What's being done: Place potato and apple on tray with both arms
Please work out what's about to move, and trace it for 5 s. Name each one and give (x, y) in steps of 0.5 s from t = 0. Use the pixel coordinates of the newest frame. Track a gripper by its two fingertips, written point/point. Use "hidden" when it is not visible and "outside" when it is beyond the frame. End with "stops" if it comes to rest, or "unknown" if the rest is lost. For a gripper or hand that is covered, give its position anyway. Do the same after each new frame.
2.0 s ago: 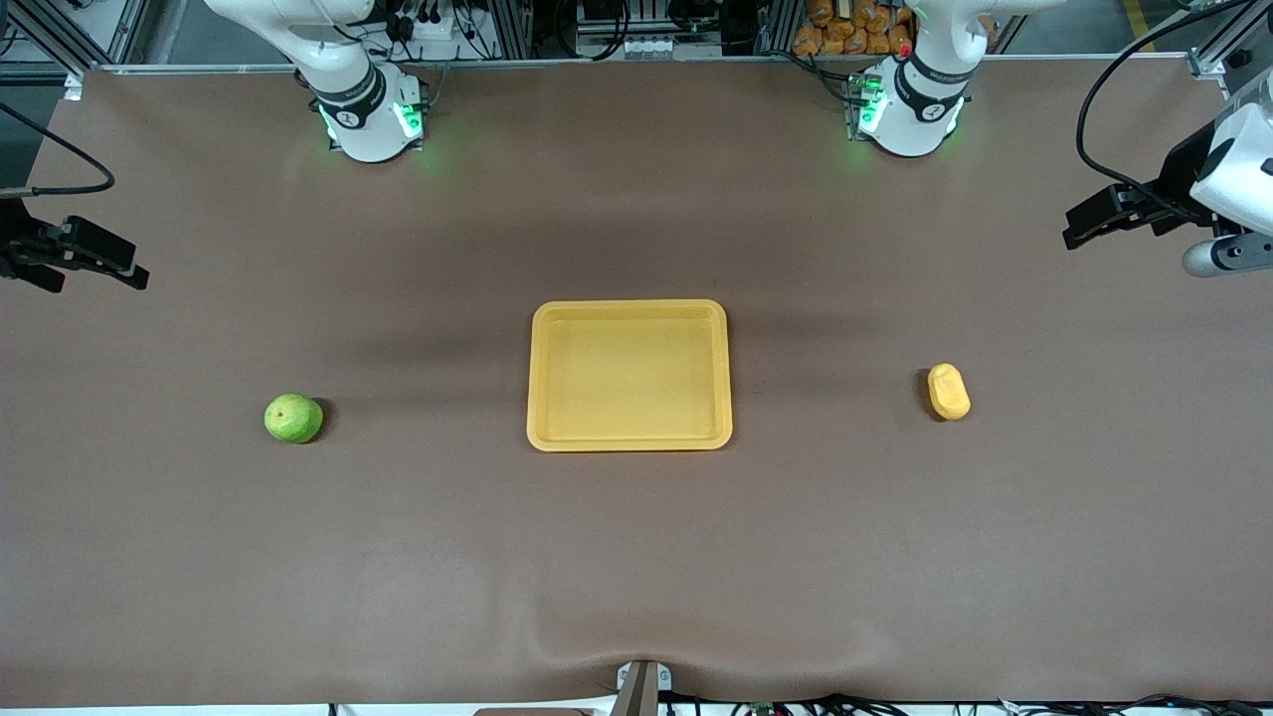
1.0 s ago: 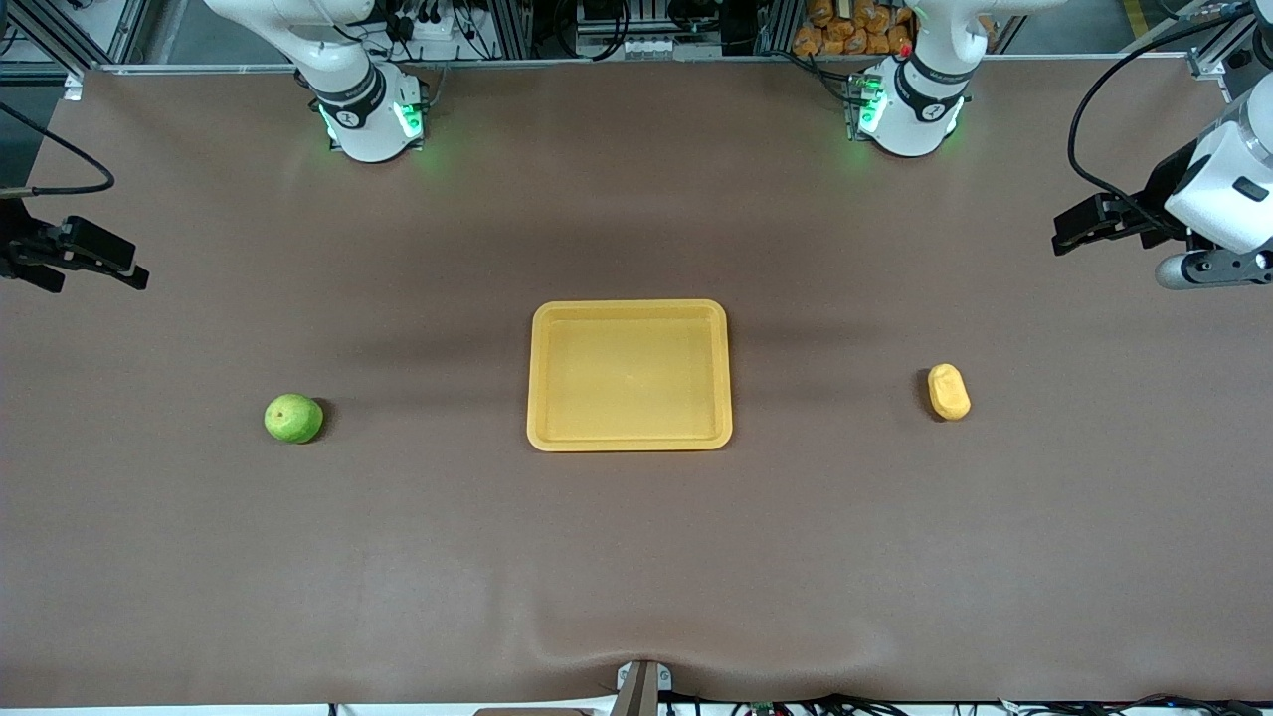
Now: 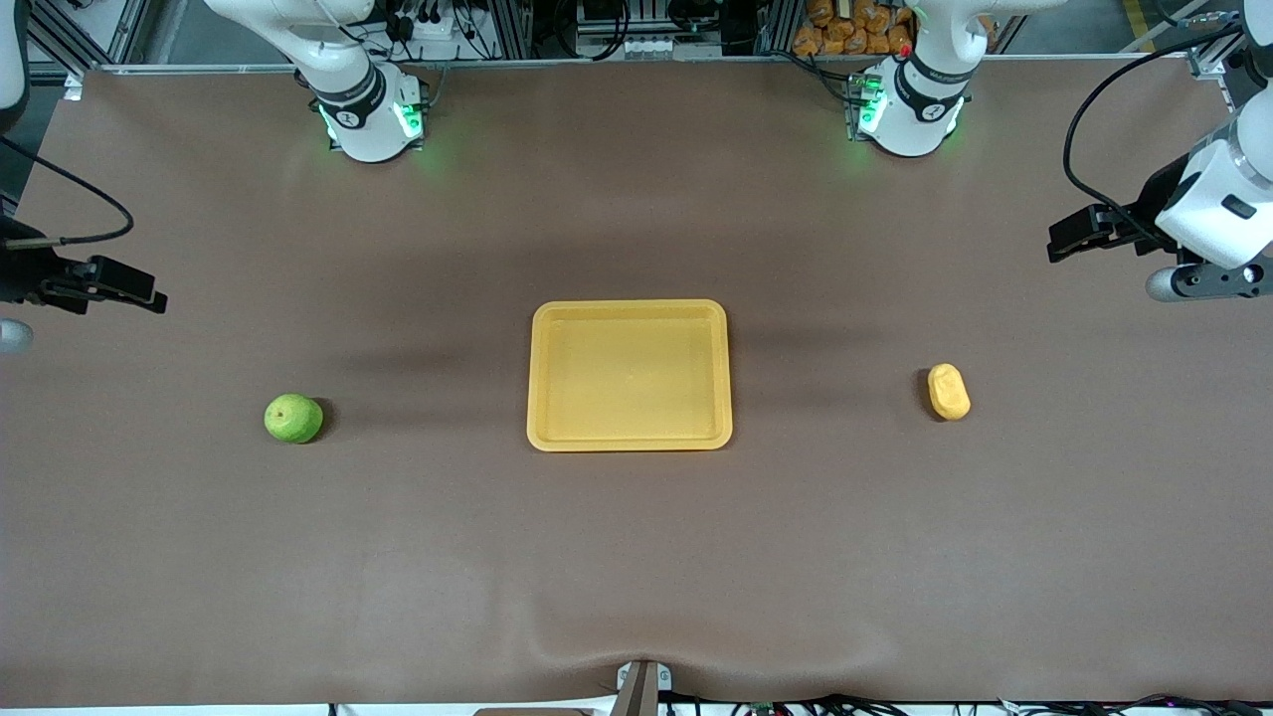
green apple: (294, 418) (294, 418) (294, 418) (294, 418) (294, 418) (294, 418) (294, 418) (294, 418) (291, 424) (334, 422) (404, 411)
yellow potato: (949, 392) (949, 392) (949, 392) (949, 392) (949, 392) (949, 392) (949, 392) (949, 392) (949, 395) (924, 396) (881, 391)
robot's left gripper: (1059, 261)/(1141, 254) (1042, 288)/(1120, 281) (1016, 313)/(1090, 308) (992, 360)/(1058, 355) (956, 384)/(1015, 380) (941, 398)/(998, 395) (933, 397)/(988, 394) (928, 394)/(978, 392) (936, 396)/(966, 395) (931, 402)/(963, 402) (867, 395)/(900, 400)
robot's right gripper: (90, 307)/(162, 306) (116, 323)/(185, 323) (145, 353)/(210, 352) (190, 383)/(249, 383) (227, 408)/(282, 409) (234, 414)/(288, 417) (257, 418)/(308, 420) (268, 420)/(309, 421) (263, 426)/(305, 428) (296, 433)/(341, 427) (384, 413)/(430, 408)

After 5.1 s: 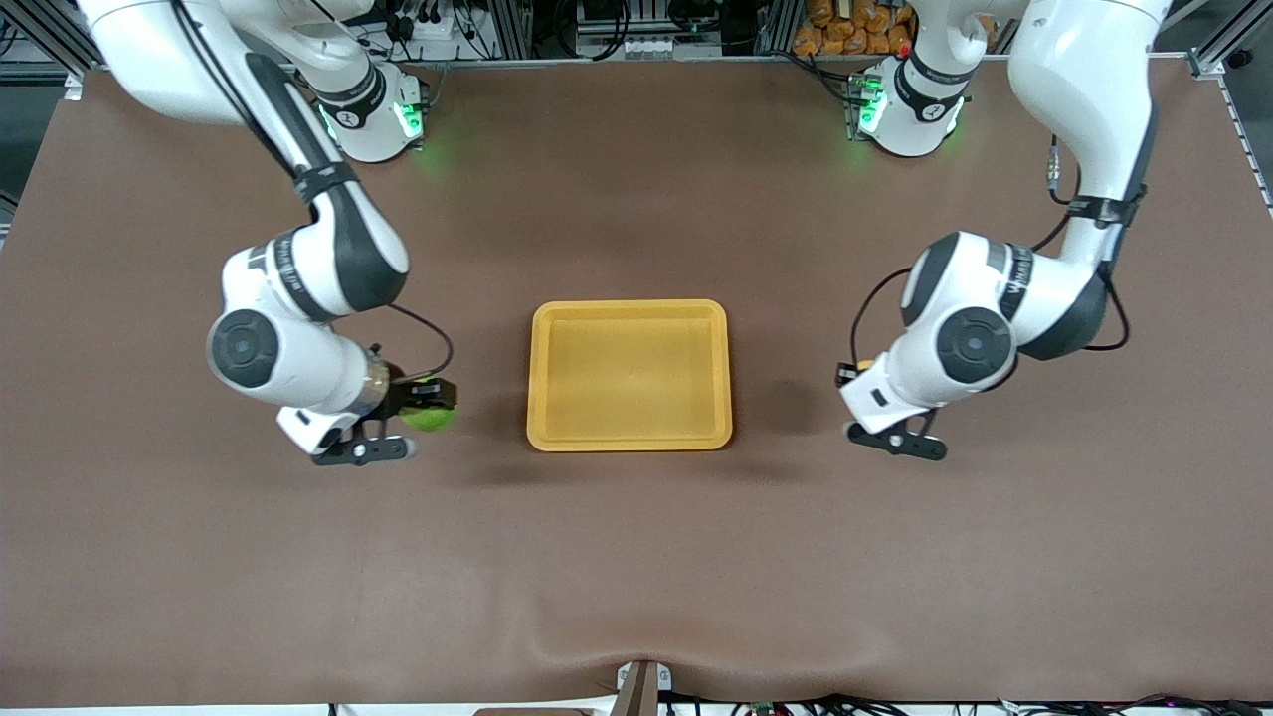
green apple: (426, 406) (483, 386) (523, 374) (555, 372) (565, 370) stops
yellow potato: (865, 388) hidden hidden hidden hidden hidden hidden (700, 380) stops
robot's left gripper: (851, 391)/(884, 398) (782, 375)/(814, 382) (725, 374)/(756, 377) (693, 378)/(723, 379) (691, 379)/(720, 379) (682, 380)/(723, 381) (705, 406)/(762, 402) (781, 411)/(845, 405) (883, 395)/(953, 386) (957, 370)/(1032, 365) (1002, 332)/(1082, 324)
robot's right gripper: (405, 407)/(451, 402) (463, 390)/(510, 378) (495, 377)/(541, 364) (527, 369)/(571, 365) (536, 369)/(580, 366) (546, 367)/(588, 365) (539, 370)/(591, 368) (460, 386)/(516, 392) (300, 414)/(358, 415) (222, 369)/(290, 371) (126, 317)/(202, 322)

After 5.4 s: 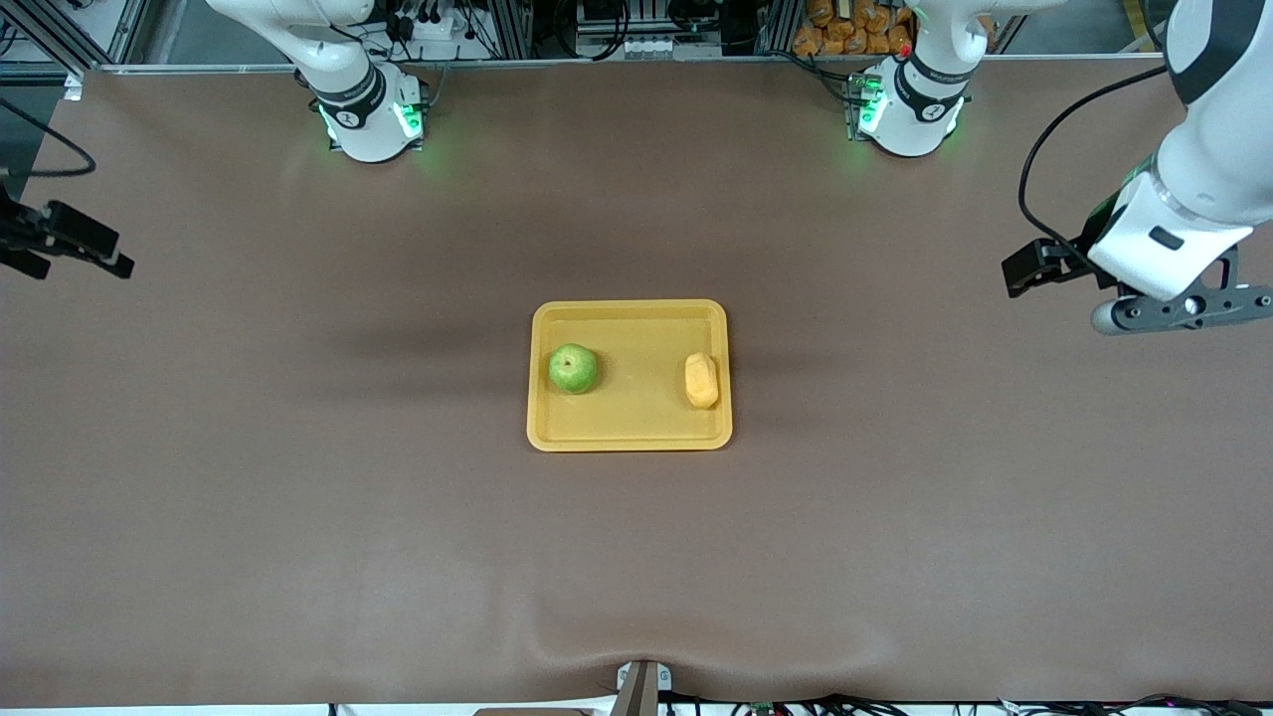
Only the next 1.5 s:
robot's left gripper: (1020, 297)/(1104, 288) (1027, 258)/(1109, 248) (1047, 243)/(1130, 235) (1063, 254)/(1148, 246)
robot's right gripper: (52, 273)/(129, 272) (47, 243)/(126, 241) (48, 232)/(124, 231) (54, 235)/(131, 234)

